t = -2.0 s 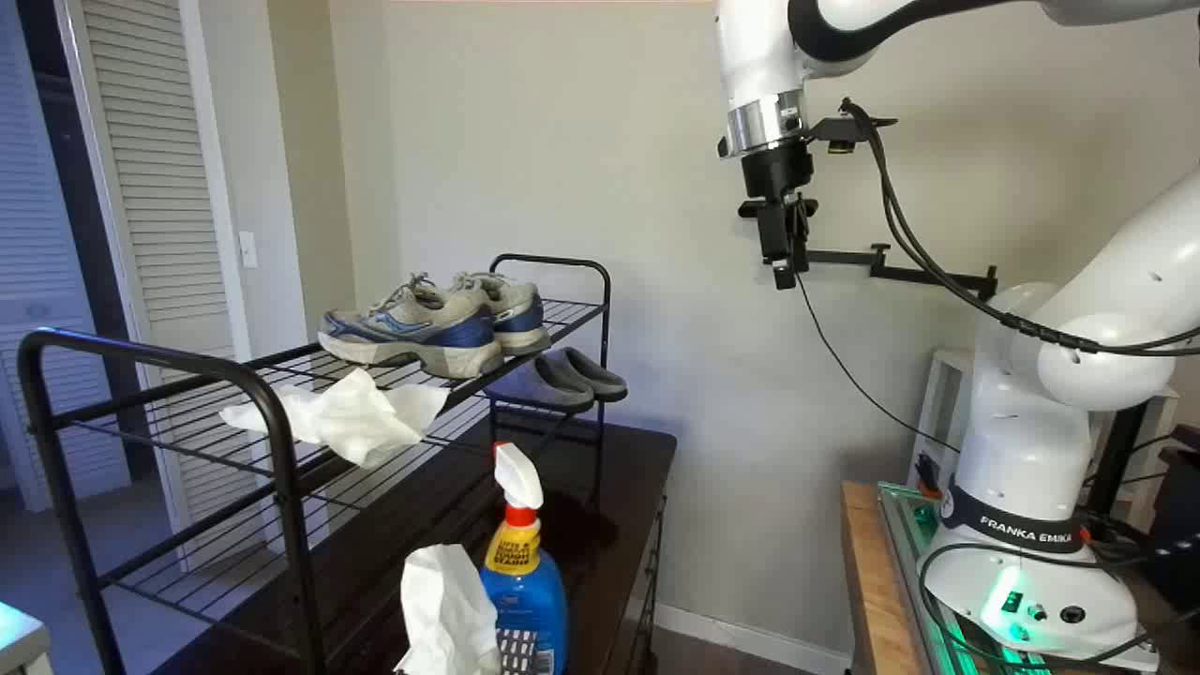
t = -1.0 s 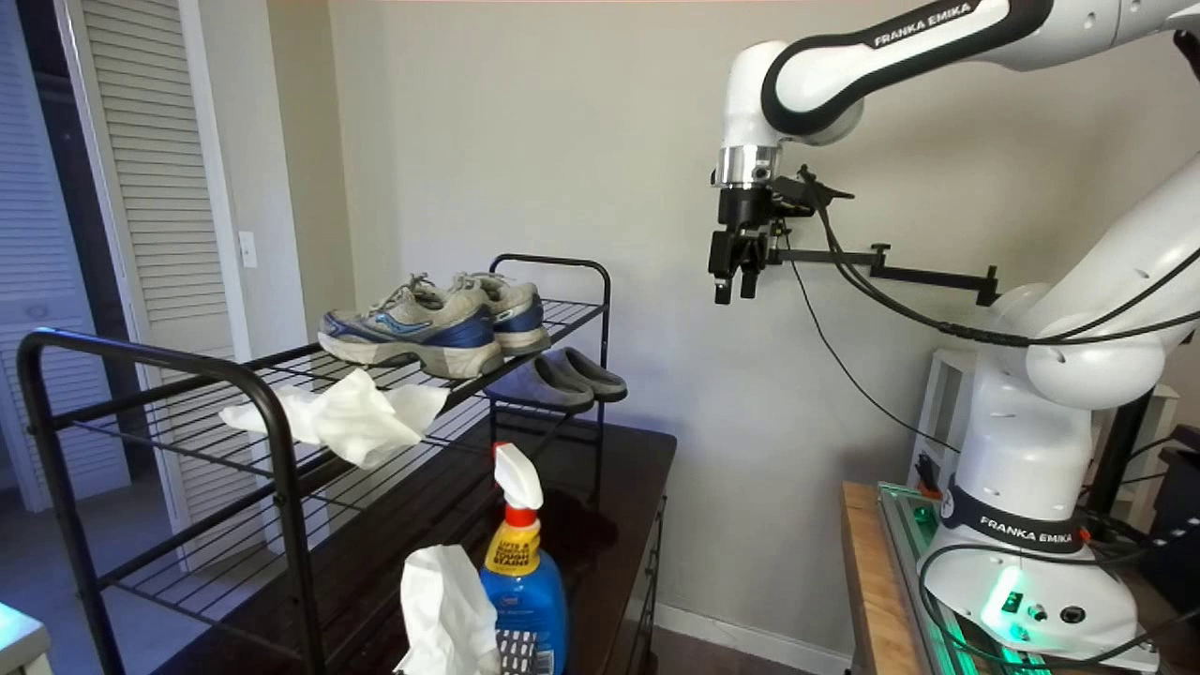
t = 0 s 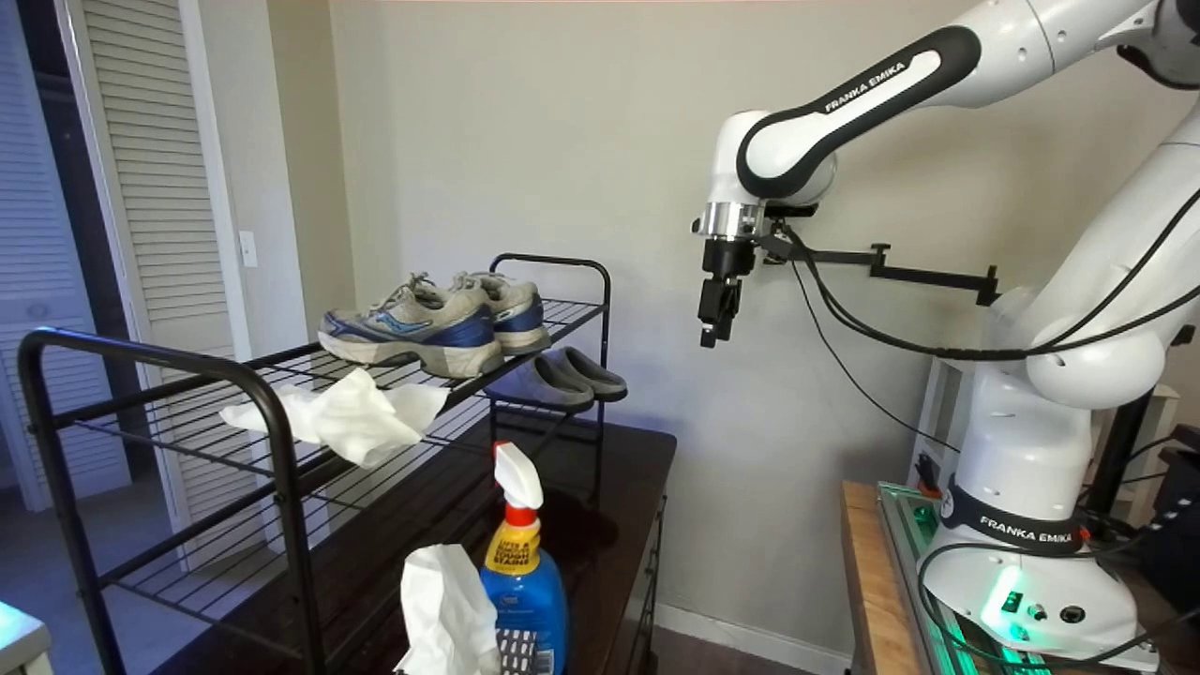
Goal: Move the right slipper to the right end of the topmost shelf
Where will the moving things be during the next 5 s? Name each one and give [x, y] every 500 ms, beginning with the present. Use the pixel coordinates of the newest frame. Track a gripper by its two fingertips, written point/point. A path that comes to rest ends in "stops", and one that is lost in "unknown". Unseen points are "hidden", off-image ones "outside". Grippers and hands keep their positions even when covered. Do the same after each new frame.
gripper: [722, 340]/[707, 347] [716, 364]/[700, 370] [696, 370]/[675, 371] [666, 382]/[638, 385] [658, 387]/[629, 389] [653, 380]/[623, 383] [635, 356]/[607, 361] [633, 351]/[609, 359] [614, 336]/[589, 343] [622, 346]/[596, 354] [619, 343]/[597, 354]

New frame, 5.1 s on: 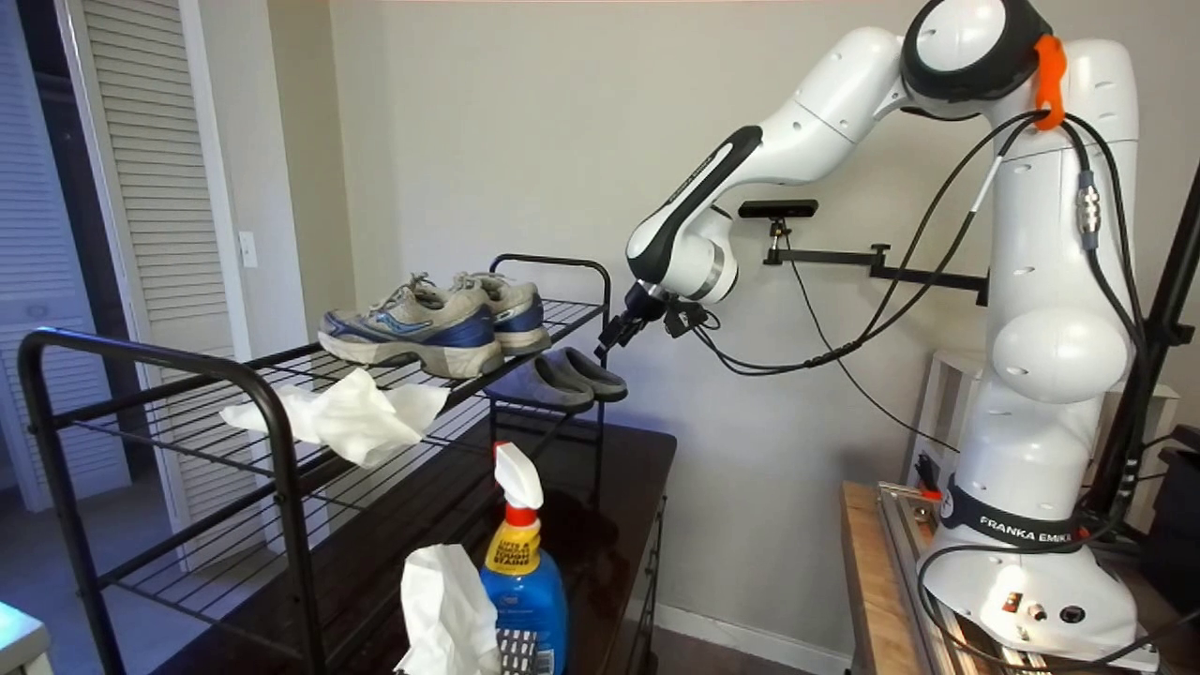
gray slipper: [578, 373] [578, 373] [578, 373] [578, 373] [578, 373] [580, 373] [584, 372] [587, 371] [635, 380] [671, 379] [687, 356]
gripper: [619, 344]/[598, 356] [624, 358]/[606, 370] [624, 364]/[606, 375] [606, 353]/[589, 363] [608, 364]/[590, 374] [603, 368]/[586, 377] [593, 374]/[587, 377] [600, 375]/[599, 376] [651, 382]/[650, 383] [694, 379]/[694, 380] [693, 347]/[692, 348]

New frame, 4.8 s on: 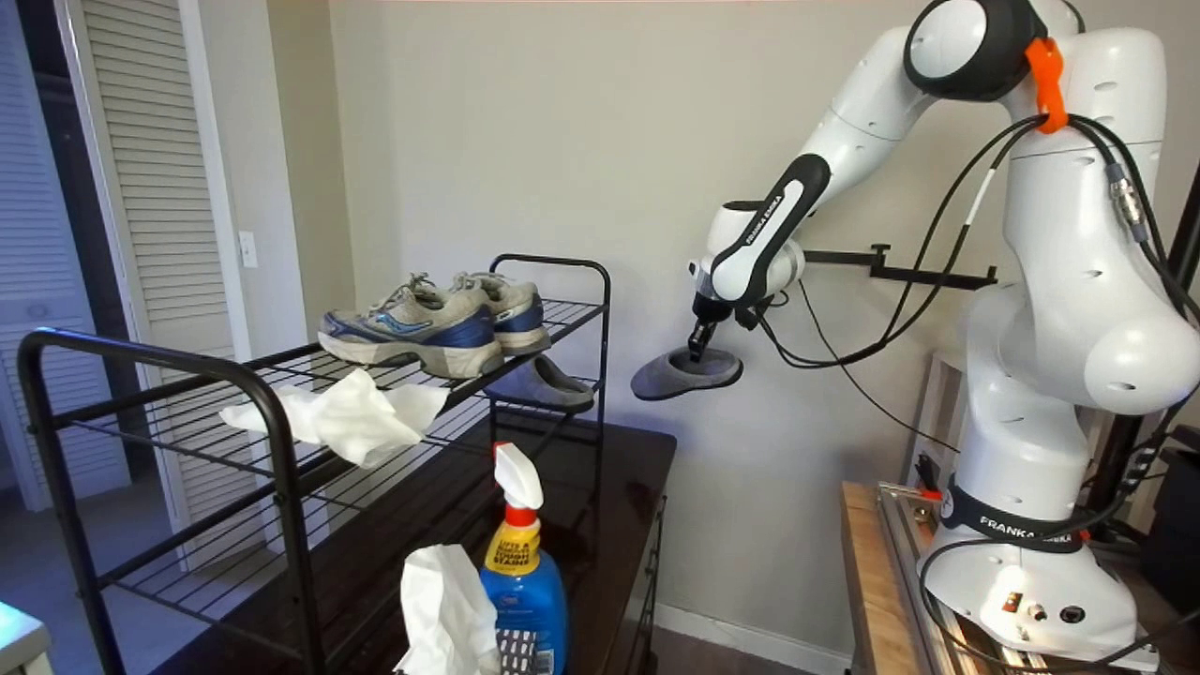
gray slipper: [684, 373] [691, 331] [698, 289] [682, 250] [647, 234] [612, 222] [602, 218] [584, 212] [562, 211] [546, 221] [537, 233]
gripper: [695, 359]/[694, 360] [698, 325]/[697, 326] [712, 279]/[711, 279] [701, 241]/[699, 241] [668, 229]/[667, 229] [628, 220]/[627, 219] [624, 221]/[623, 220] [606, 212]/[605, 211] [578, 206]/[577, 205] [567, 221]/[566, 220] [556, 233]/[554, 233]

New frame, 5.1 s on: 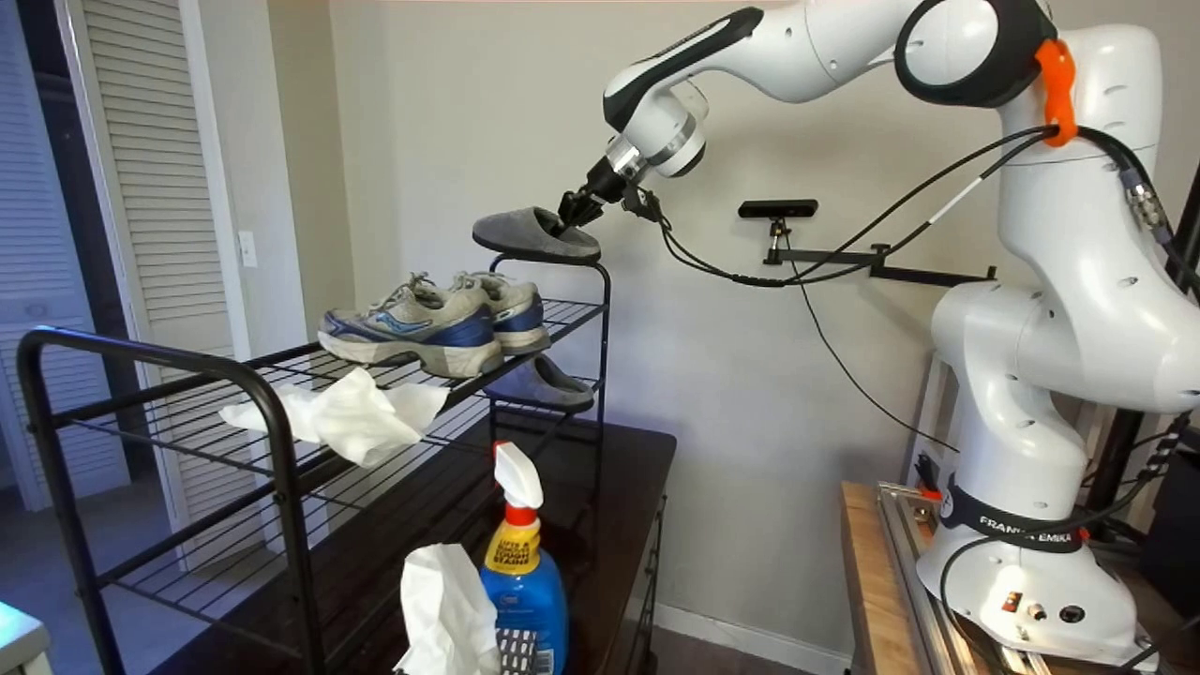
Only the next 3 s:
gray slipper: [536, 236] [536, 264] [525, 268] [520, 277] [519, 284] stops
gripper: [556, 235]/[554, 235] [555, 261]/[553, 261] [542, 262]/[541, 262] [536, 275]/[535, 275] [538, 284]/[536, 284] [543, 285]/[533, 284] [559, 243]/[537, 241]

